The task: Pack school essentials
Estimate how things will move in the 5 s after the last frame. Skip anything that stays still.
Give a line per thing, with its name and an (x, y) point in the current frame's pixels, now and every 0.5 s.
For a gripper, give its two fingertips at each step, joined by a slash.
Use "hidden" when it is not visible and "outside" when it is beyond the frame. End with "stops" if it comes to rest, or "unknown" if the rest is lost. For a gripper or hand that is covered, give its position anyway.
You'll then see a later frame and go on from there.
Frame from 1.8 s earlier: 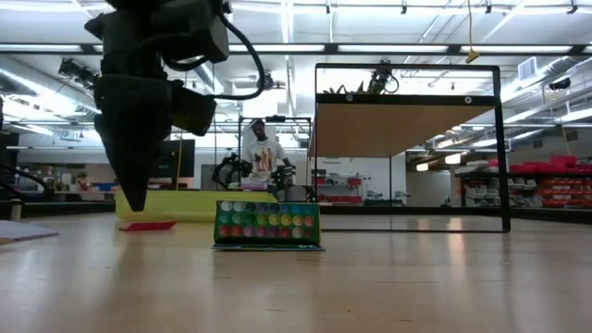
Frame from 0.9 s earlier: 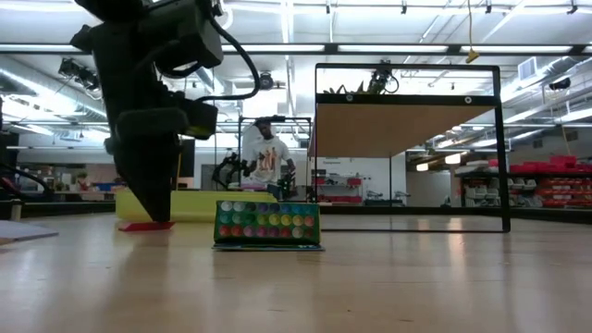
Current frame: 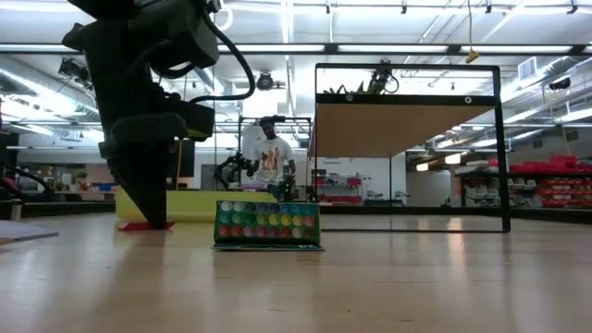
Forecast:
small flat red eraser: (147, 226) (154, 206) (189, 164) (181, 173) (174, 182) (167, 192) (161, 203) (155, 211) stops
robot's left gripper: (153, 230)/(155, 231) (154, 207)/(155, 207) (198, 163)/(200, 162) (199, 165)/(201, 164) (180, 181)/(180, 181) (171, 197)/(169, 198) (166, 198)/(162, 199) (170, 171)/(167, 169) (77, 154)/(74, 144) outside outside

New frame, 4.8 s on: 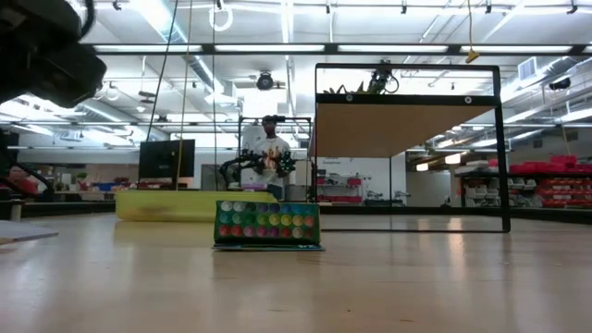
orange pencil: (5, 241) (6, 242) (10, 242) (17, 242) (40, 240) (48, 239) (47, 239) (60, 238) (91, 236) (105, 233) (105, 231)
green and yellow crayon box: (267, 225) (267, 225) (267, 225) (267, 225) (267, 225) (267, 225) (267, 225) (267, 225) (267, 225) (274, 225) (279, 226)
robot's left gripper: outside outside outside outside (75, 211)/(76, 211) (65, 208)/(72, 208) (48, 242)/(61, 244) (82, 242)/(85, 243) (171, 233)/(176, 233) (210, 227)/(213, 226) (200, 188)/(201, 188)

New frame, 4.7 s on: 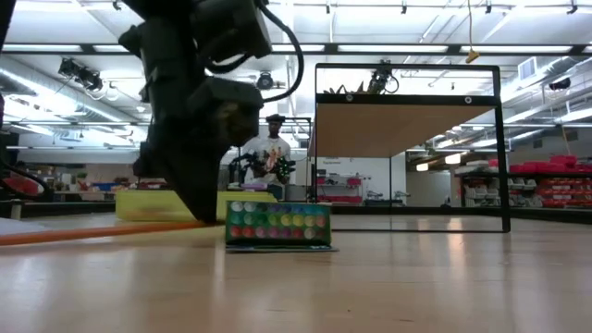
orange pencil: (104, 233) (105, 231) (105, 231) (107, 232) (107, 232) (107, 232) (118, 236) (134, 241) (142, 243) stops
robot's left gripper: (207, 222)/(209, 221) (208, 173)/(209, 173) (177, 183)/(180, 182) (85, 180)/(83, 172) (0, 175)/outside outside (67, 188)/(72, 186) (122, 224)/(133, 226) (153, 210)/(162, 205) (184, 215)/(205, 205) (170, 245)/(183, 242)
robot's right gripper: outside outside outside outside outside outside/(267, 6) (257, 11)/(258, 27) outside outside stops

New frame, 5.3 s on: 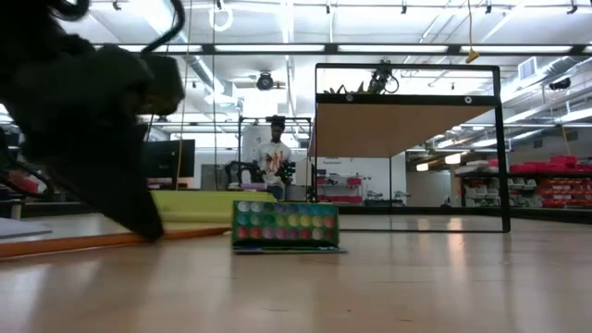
orange pencil: (109, 241) (89, 247) (63, 253) (61, 246) (146, 183) (205, 147) (202, 171) (199, 188) (195, 201) (194, 210) (192, 215)
robot's left gripper: (120, 257)/(122, 257) outside outside outside (141, 147)/(138, 146) (214, 149)/(213, 149) (213, 174)/(213, 174) (209, 189)/(208, 190) (208, 200)/(207, 200) (207, 204)/(203, 207) (222, 157)/(218, 156)

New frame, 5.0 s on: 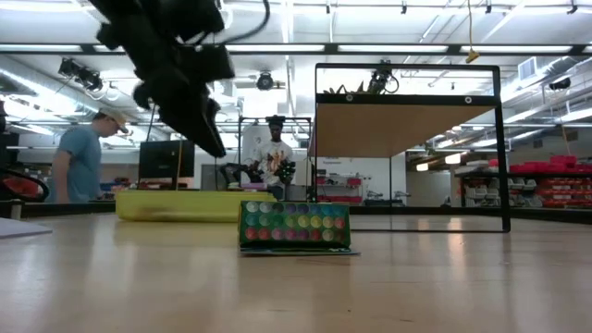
green and yellow crayon box: (295, 228) (295, 228) (295, 228) (295, 228) (294, 228) (290, 228) (272, 233) (253, 238) (226, 244) (213, 248) (213, 248)
robot's left gripper: (222, 157)/(218, 156) (201, 145)/(193, 140) (223, 185)/(212, 184) (234, 208)/(222, 210) (235, 206)/(219, 209) (235, 207)/(221, 211) (243, 212)/(221, 217) (169, 231)/(135, 233) (99, 245)/(55, 246) (93, 214)/(51, 213) (180, 196)/(58, 209)
robot's right gripper: outside outside outside (364, 141)/(381, 162) (360, 180)/(390, 196) (337, 241)/(369, 242) (322, 238)/(353, 228) (303, 269)/(312, 247) (307, 283)/(294, 252) (316, 206)/(291, 196) (352, 156)/(336, 179)

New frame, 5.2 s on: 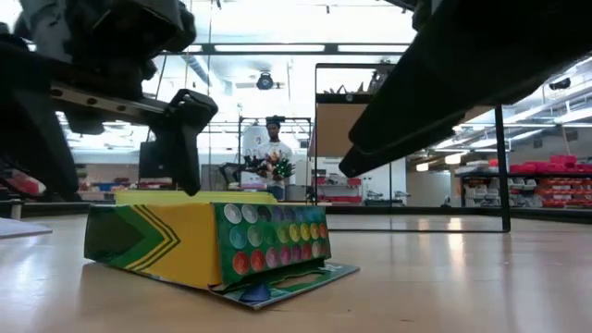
green and yellow crayon box: (213, 248) (213, 248) (213, 248) (213, 247) (213, 247) (213, 237) (213, 224) (224, 159) (236, 95) (232, 71) (216, 93)
robot's left gripper: (191, 192)/(70, 193) (217, 191)/(94, 190) (215, 200)/(90, 197) (210, 221)/(82, 231) (213, 234)/(86, 253) (208, 237)/(114, 243) (195, 241)/(100, 243) (237, 200)/(153, 193) (261, 103)/(218, 60) (206, 85)/(178, 54) (198, 126)/(181, 119)
robot's right gripper: (353, 147)/(343, 174) (320, 112)/(332, 148) (320, 114)/(334, 150) (306, 74)/(328, 125) (323, 105)/(341, 142) (293, 123)/(327, 158) (259, 152)/(314, 167) outside/(360, 38) outside outside outside

